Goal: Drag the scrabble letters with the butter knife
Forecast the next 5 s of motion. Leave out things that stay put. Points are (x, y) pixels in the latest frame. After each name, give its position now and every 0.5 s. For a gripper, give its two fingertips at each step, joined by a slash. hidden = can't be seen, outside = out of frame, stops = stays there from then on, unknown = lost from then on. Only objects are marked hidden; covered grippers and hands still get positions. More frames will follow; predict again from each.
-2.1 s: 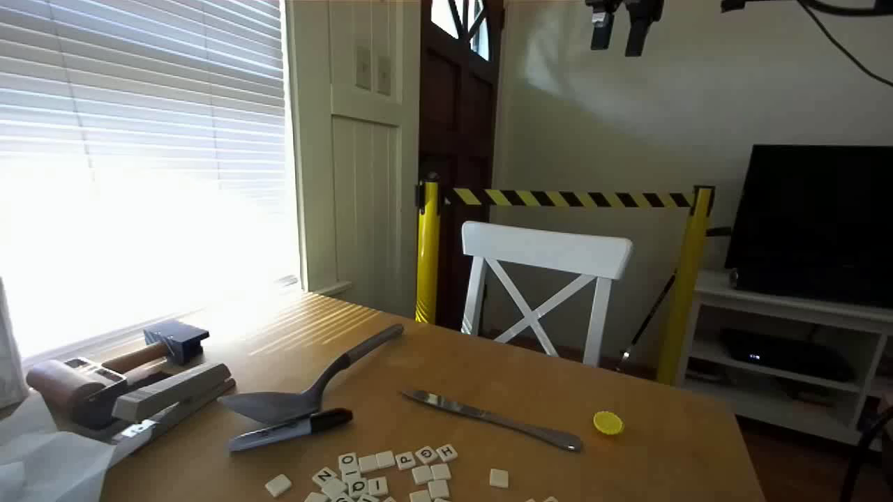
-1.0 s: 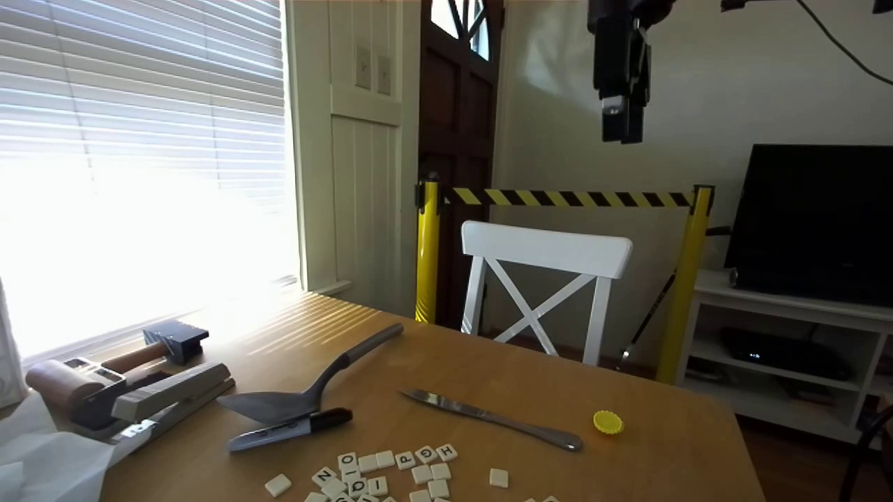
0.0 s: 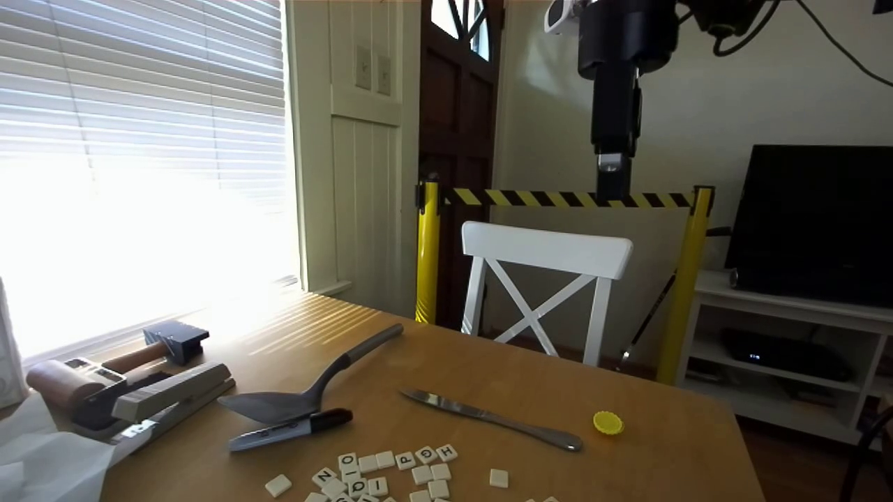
silver butter knife: (491, 418) (491, 418) (491, 418) (491, 418) (491, 418) (491, 418) (491, 418) (491, 418) (491, 418) (487, 428) (476, 428)
gripper: (617, 195)/(608, 200) (576, 250)/(566, 269) (551, 314)/(540, 344) (550, 344)/(538, 380) (552, 366)/(546, 410) (530, 386)/(525, 438) (509, 409)/(499, 464) (506, 404)/(493, 454) (502, 417)/(490, 448) (495, 428)/(493, 435) (490, 433)/(488, 441)

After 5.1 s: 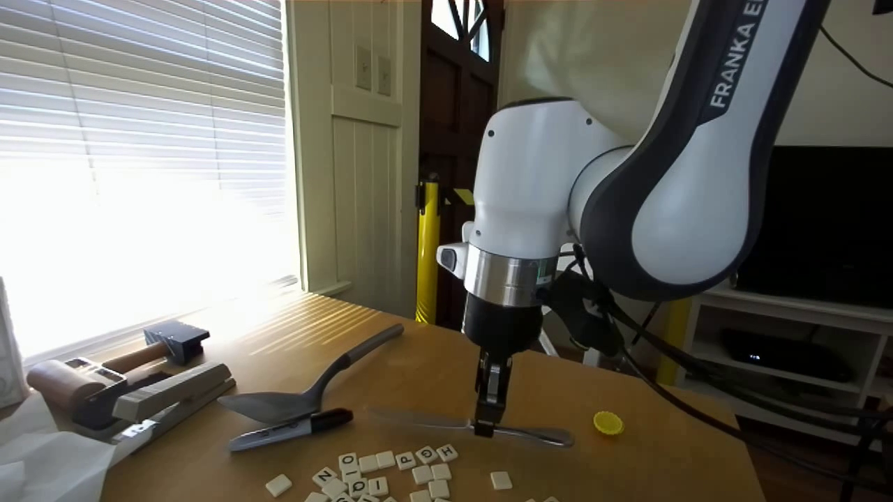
silver butter knife: (472, 427) (461, 376) (475, 389) (490, 414) (494, 431) (497, 445) (494, 456) (491, 467) (481, 465) (461, 428) (456, 407)
gripper: (484, 424)/(483, 433) (477, 371)/(478, 380) (492, 378)/(495, 388) (512, 408)/(516, 418) (518, 423)/(522, 433) (521, 436)/(526, 447) (521, 439)/(526, 449) (519, 453)/(525, 464) (511, 459)/(517, 470) (490, 426)/(495, 437) (475, 379)/(478, 389)

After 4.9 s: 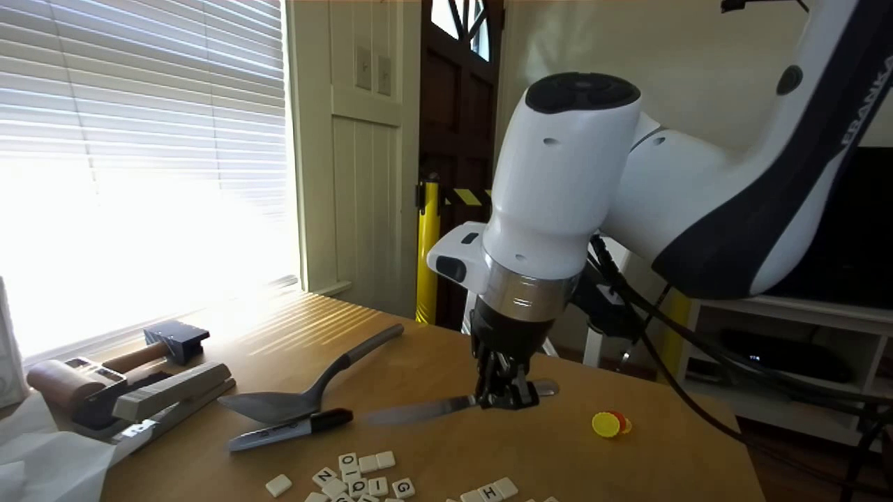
silver butter knife: (458, 404) (452, 413) (447, 421) (444, 429) (445, 427) (440, 409) (436, 419) (433, 432) (432, 437) stops
gripper: (483, 394)/(487, 404) (470, 387)/(473, 397) (471, 403)/(474, 415) (473, 415)/(478, 426) (471, 414)/(475, 425) (465, 399)/(468, 410) (460, 406)/(464, 417) (461, 414)/(466, 425) stops

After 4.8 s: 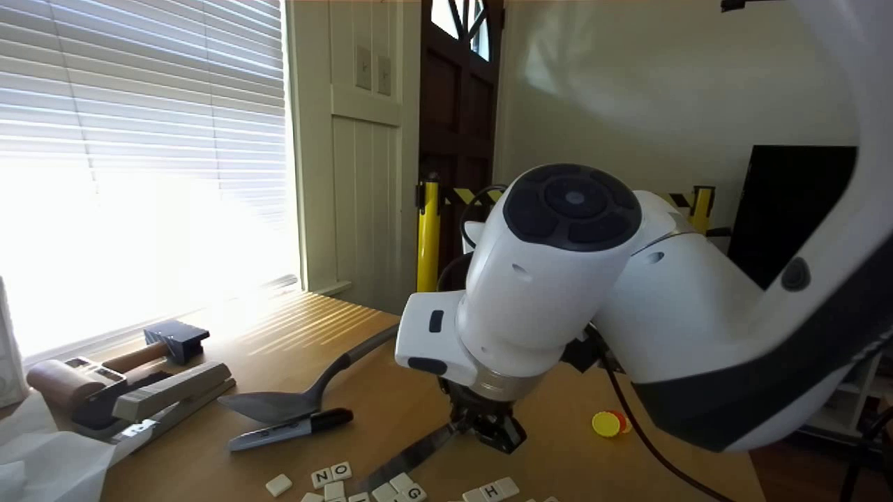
silver butter knife: (437, 441) (439, 442) (446, 443) (461, 446) (481, 456) (497, 474) (498, 474) (493, 465) (487, 456) (477, 432) (475, 416)
white scrabble tiles: (403, 491) (405, 491) (406, 492) (411, 492) (416, 492) (425, 494) (427, 494) (425, 493) (423, 492) (418, 487) (416, 484)
gripper: (456, 419)/(463, 428) (454, 422)/(462, 431) (456, 425)/(464, 434) (469, 427)/(478, 435) (491, 437)/(501, 444) (515, 453)/(525, 461) (523, 461)/(533, 469) (517, 459)/(527, 466) (500, 441)/(510, 449) (488, 411)/(499, 419) (495, 392)/(507, 400)

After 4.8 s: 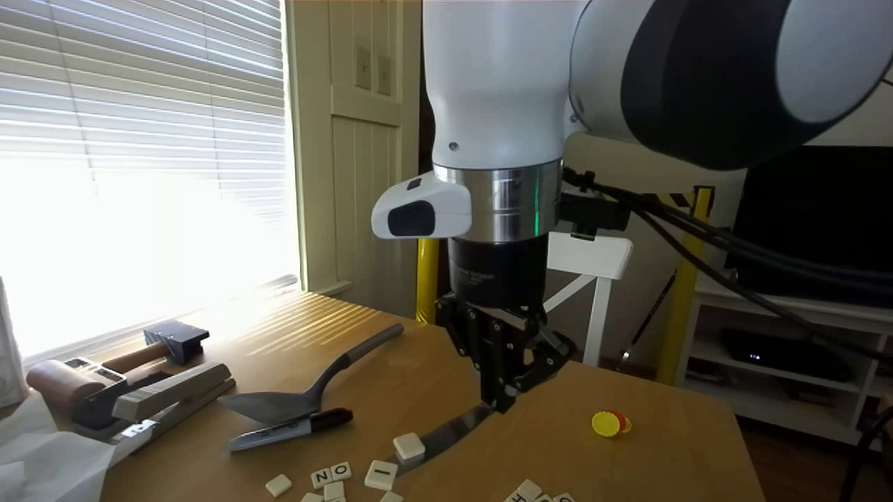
silver butter knife: (472, 417) (479, 415) (487, 413) (500, 432) (514, 451) (526, 468) (522, 465) (513, 453) (491, 437) (471, 388) (486, 367)
gripper: (491, 397)/(502, 404) (500, 390)/(513, 398) (504, 385)/(517, 393) (504, 389)/(518, 396) (515, 420)/(531, 427) (526, 439)/(542, 447) (524, 436)/(540, 444) (524, 415)/(539, 423) (499, 415)/(512, 424) (494, 374)/(500, 382) (504, 358)/(507, 365)

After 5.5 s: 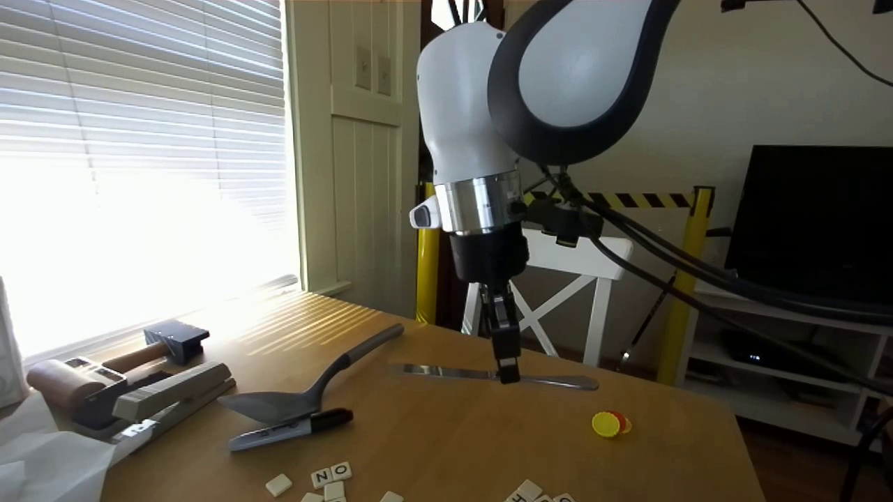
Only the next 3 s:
silver butter knife: (494, 375) (483, 376) (490, 383) (503, 394) (505, 400) (503, 404) (500, 408)
gripper: (508, 373)/(510, 379) (497, 374)/(497, 380) (504, 383)/(503, 390) (517, 391)/(516, 398) (516, 400)/(516, 407) (514, 396)/(513, 411) (514, 363)/(514, 398)

